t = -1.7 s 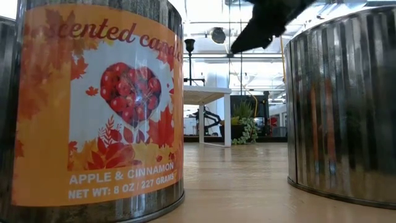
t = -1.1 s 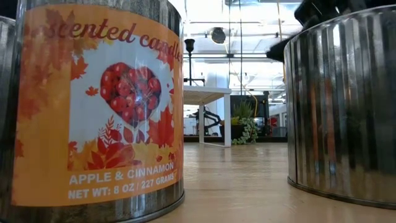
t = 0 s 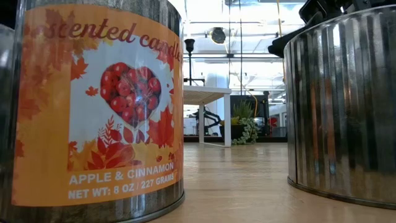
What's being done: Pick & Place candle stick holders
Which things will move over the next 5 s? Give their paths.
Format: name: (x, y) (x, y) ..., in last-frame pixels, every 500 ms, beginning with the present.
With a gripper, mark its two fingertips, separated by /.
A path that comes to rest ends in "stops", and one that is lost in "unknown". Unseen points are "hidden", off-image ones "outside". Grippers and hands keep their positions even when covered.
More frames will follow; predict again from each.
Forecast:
left gripper: (34, 73)/(25, 76) (65, 60)/(58, 62) (95, 51)/(89, 53) (118, 50)/(113, 52) (124, 55)/(119, 56) (126, 57)/(121, 58) (127, 57)/(119, 58) (129, 55)/(118, 57) (129, 52)/(116, 53) (127, 37)/(112, 39) (128, 29)/(109, 31)

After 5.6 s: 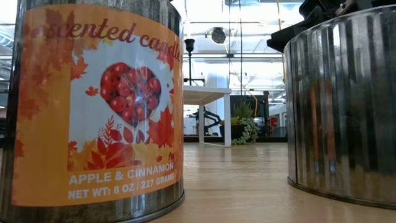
candle tin with orange label: (96, 104) (96, 104) (96, 104) (96, 104) (96, 104) (93, 104) (85, 104) (95, 104) (106, 91) (146, 67) (175, 58)
left gripper: (130, 22)/(105, 25) (127, 24)/(103, 27) (123, 26)/(101, 28) (120, 29)/(100, 31) (118, 33)/(104, 35) (114, 36)/(105, 37) (108, 36)/(100, 37) (119, 44)/(112, 46) (132, 45)/(126, 46) (157, 37)/(152, 38) (175, 43)/(171, 44)

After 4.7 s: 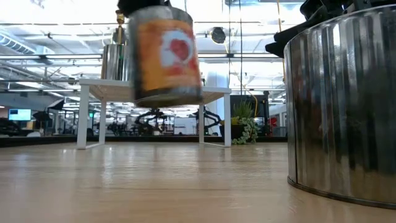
candle tin with orange label: (165, 56) (183, 59) (174, 61) (171, 66) (163, 66) stops
left gripper: (168, 33)/(163, 34) (180, 50)/(176, 51) (173, 53)/(169, 54) (170, 58)/(166, 59) (168, 56)/(161, 58) (168, 11)/(162, 12) outside (137, 26)/(133, 28) (137, 32)/(133, 35) (136, 40)/(132, 44) (136, 40)/(132, 44)
right gripper: (267, 51)/(265, 46) (267, 51)/(265, 46) (267, 51)/(265, 46) (267, 51)/(265, 46) (264, 50)/(262, 45) (244, 40)/(247, 30) (236, 36)/(247, 23) (289, 77)/(305, 66) (311, 97)/(327, 89) (313, 102)/(325, 96) (313, 99)/(325, 94)

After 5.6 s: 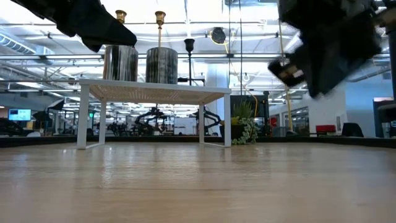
left gripper: (136, 40)/(132, 44) (137, 39)/(133, 43) (140, 37)/(137, 43) (145, 35)/(142, 41) (153, 33)/(150, 39) (157, 38)/(154, 43) (159, 39)/(156, 44) stops
right gripper: (313, 97)/(324, 93) (371, 92)/(377, 87) outside outside outside outside outside outside outside outside outside

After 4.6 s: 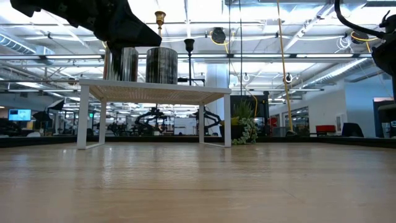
ribbed metal candle tin: hidden hidden hidden hidden hidden hidden (389, 108) (358, 117) (345, 123) (342, 124) (306, 111)
right gripper: outside outside outside outside outside outside (395, 110)/(359, 97) (349, 120)/(330, 109) (331, 126)/(322, 115) (326, 125)/(320, 115) (289, 110)/(289, 102)

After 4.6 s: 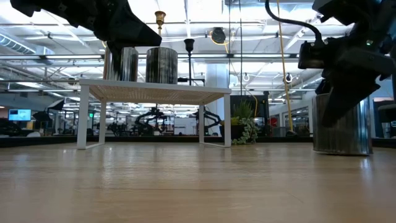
ribbed metal candle tin: (342, 124) (297, 108) (265, 82) (237, 62) (225, 66) (217, 69) (212, 68) (207, 69) (203, 70) stops
right gripper: (325, 125)/(319, 115) (280, 107)/(282, 99) (248, 76)/(253, 74) (221, 53)/(228, 54) (209, 59)/(217, 59) (200, 61)/(209, 61) (196, 59)/(205, 60) (192, 60)/(201, 61) (188, 62)/(197, 62) stops

